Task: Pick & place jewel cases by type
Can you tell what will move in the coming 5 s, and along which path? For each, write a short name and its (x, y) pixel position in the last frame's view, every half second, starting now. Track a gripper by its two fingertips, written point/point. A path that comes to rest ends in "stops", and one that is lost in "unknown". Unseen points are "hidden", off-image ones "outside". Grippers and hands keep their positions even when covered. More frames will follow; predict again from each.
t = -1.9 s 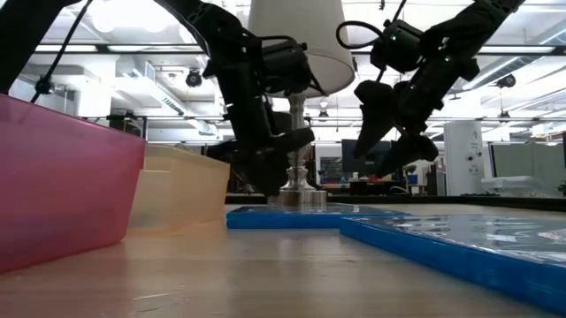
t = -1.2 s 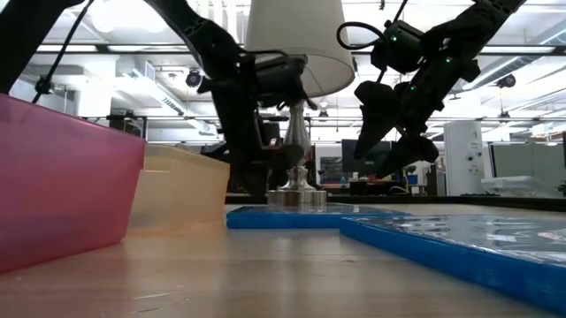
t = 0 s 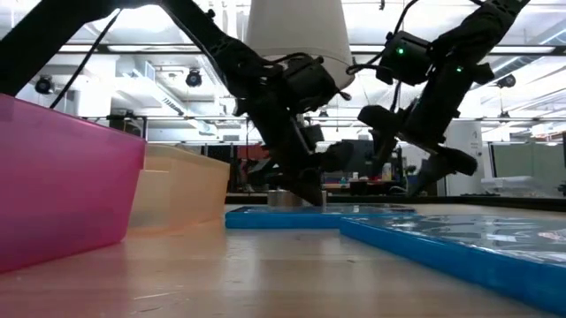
clear CD jewel case: (370, 208) (375, 208) (375, 208) (382, 208) (394, 209) (398, 209) (398, 209) (398, 209) (398, 209) (402, 209) (425, 210)
robot's left gripper: (320, 205)/(320, 205) (326, 200)/(326, 200) (323, 206)/(323, 206) (334, 207)/(334, 207) (344, 193)/(344, 193) (355, 147)/(355, 147) (364, 67)/(364, 67) (372, 47)/(372, 47) (374, 36)/(374, 36) (375, 31)/(375, 31) (375, 31)/(375, 31)
robot's right gripper: (372, 182)/(406, 199) (383, 187)/(422, 206) (382, 199)/(423, 216) (375, 198)/(417, 219) (402, 187)/(447, 205) (407, 157)/(432, 163) (377, 157)/(377, 157) (347, 177)/(347, 177) (331, 200)/(331, 200) (346, 216)/(346, 216) (376, 217)/(376, 217)

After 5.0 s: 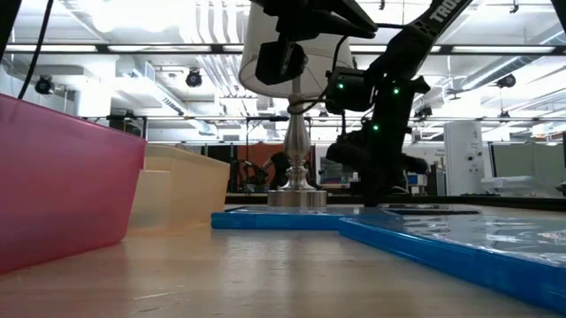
clear CD jewel case: (425, 210) (447, 211) (501, 212) (519, 212) (521, 212) (521, 212) (521, 212) (495, 211) (462, 210) (451, 208) (451, 208)
robot's left gripper: (375, 31)/(375, 31) outside outside outside outside outside outside outside outside outside (304, 71)/(304, 71)
robot's right gripper: (376, 217)/(376, 217) (395, 217)/(395, 217) (442, 215)/(442, 215) (454, 182)/(454, 182) (533, 142)/(533, 142) outside outside outside (473, 211)/(473, 211) (412, 176)/(412, 176) (449, 152)/(449, 152)

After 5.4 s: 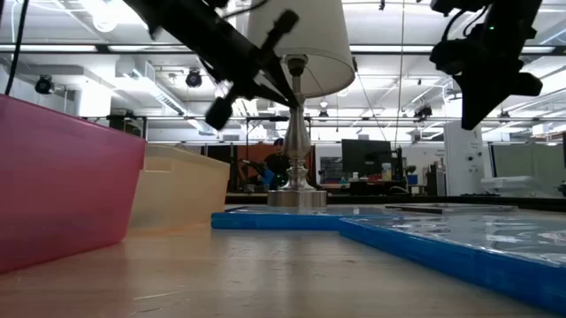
clear CD jewel case: (451, 208) (451, 208) (451, 208) (451, 208) (451, 208) (451, 208) (451, 208) (451, 208) (442, 208) (435, 208) (435, 208)
robot's left gripper: (298, 107)/(298, 107) (355, 155)/(355, 155) (395, 186)/(395, 186) (386, 199)/(386, 199) (377, 210)/(377, 210) (383, 212)/(383, 212) (386, 212)/(386, 212) (390, 215)/(390, 215) (389, 223)/(389, 223) stops
robot's right gripper: (465, 130)/(465, 130) (475, 142)/(477, 142) (463, 150)/(478, 153) (456, 173)/(476, 179) (455, 177)/(477, 184) (453, 184)/(480, 194) (449, 195)/(480, 208) (447, 196)/(480, 213) (442, 191)/(475, 210) (434, 188)/(466, 207) (441, 193)/(474, 210)

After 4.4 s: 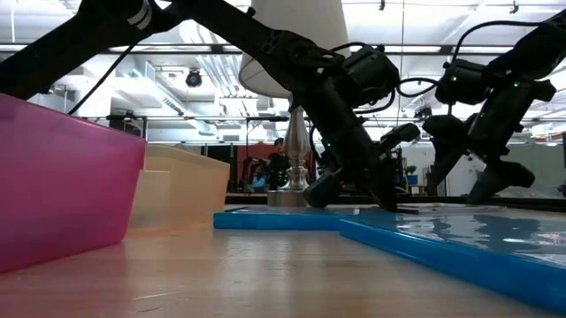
clear CD jewel case: (435, 208) (435, 208) (435, 208) (435, 207) (434, 204) (432, 197) (430, 194) (428, 191) (423, 181) (422, 178) (422, 175)
robot's right gripper: (434, 187)/(466, 207) (440, 193)/(473, 209) (440, 195)/(473, 212) (436, 193)/(469, 211) (429, 179)/(461, 200) (429, 158)/(460, 183) (428, 152)/(458, 179) (422, 145)/(451, 173) (416, 126)/(442, 158) (418, 136)/(445, 165) (426, 144)/(438, 157)

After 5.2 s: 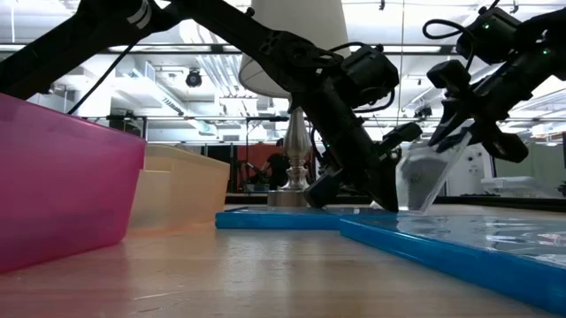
clear CD jewel case: (422, 174) (424, 173) (424, 132) (433, 58) hidden hidden hidden hidden hidden hidden hidden
robot's left gripper: (390, 225)/(390, 225) (399, 219)/(399, 219) (407, 174)/(407, 174) (418, 17)/(418, 17) outside outside outside outside outside outside outside
robot's right gripper: (429, 147)/(435, 154) (433, 145)/(435, 148) (437, 110)/(439, 113) (447, 40)/(449, 44) outside outside outside outside outside outside outside

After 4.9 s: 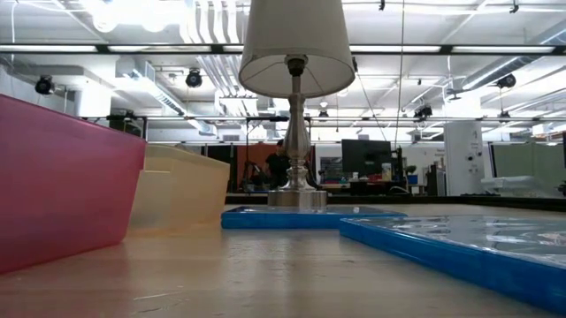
clear CD jewel case: hidden hidden hidden hidden hidden hidden (152, 2) (111, 21) (49, 69) hidden hidden

